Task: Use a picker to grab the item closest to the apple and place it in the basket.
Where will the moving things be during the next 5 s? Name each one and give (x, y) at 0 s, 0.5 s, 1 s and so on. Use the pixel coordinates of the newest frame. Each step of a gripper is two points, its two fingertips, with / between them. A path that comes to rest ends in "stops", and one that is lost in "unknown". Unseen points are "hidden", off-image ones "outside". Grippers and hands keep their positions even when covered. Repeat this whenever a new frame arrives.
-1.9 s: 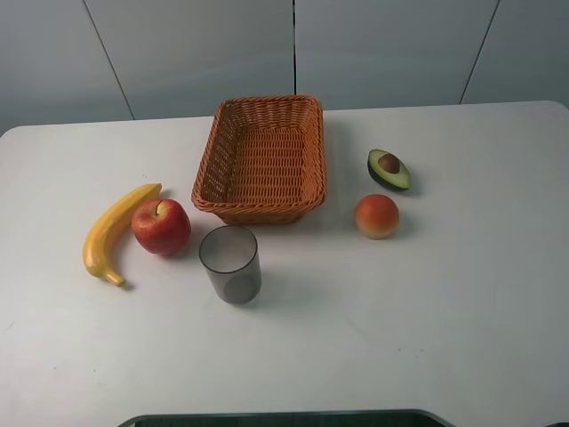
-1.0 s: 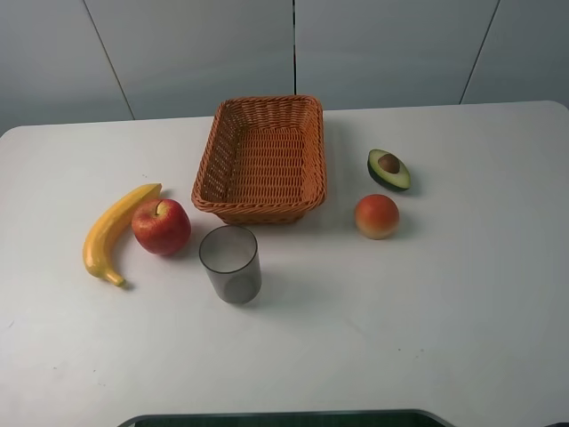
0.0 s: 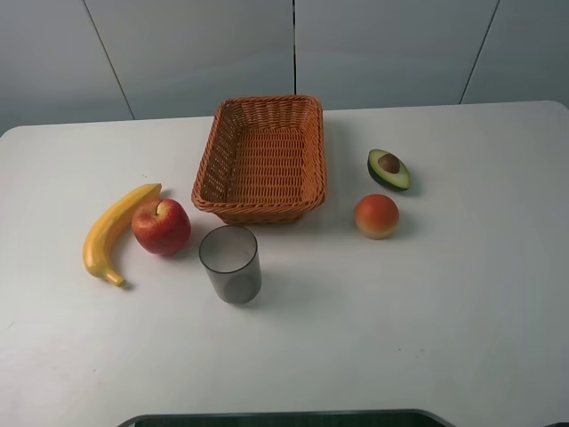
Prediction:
yellow banana: (112, 230) (112, 230) (112, 230) (112, 230) (112, 230) (112, 230) (110, 227) (106, 222) (103, 218) (99, 188) (94, 141)
black robot gripper: outside (46, 169)/(0, 167) (86, 214)/(32, 211) (106, 232)/(54, 229) (118, 239)/(69, 237) (123, 242)/(74, 241) (120, 240)/(75, 239) (116, 236)/(76, 234) (112, 232)/(77, 230) (109, 204)/(74, 202) (106, 161)/(69, 160)

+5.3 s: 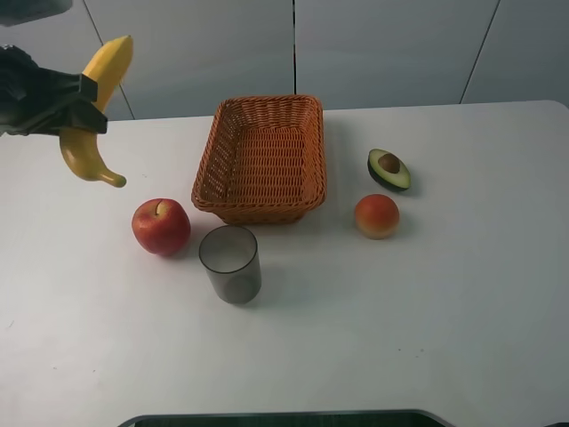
yellow banana: (92, 110) (138, 98) (184, 85) (222, 79) (229, 101) (236, 122) (243, 138) (251, 146) (259, 154) (264, 159) (264, 159)
black robot gripper: (104, 133)/(66, 133) (146, 121)/(112, 121) (188, 109)/(159, 110) (224, 102)/(198, 103) (237, 113)/(211, 114) (250, 123)/(224, 126) (232, 125)/(201, 128) (169, 112)/(125, 116) (106, 99)/(49, 104) (65, 91)/(1, 97) outside

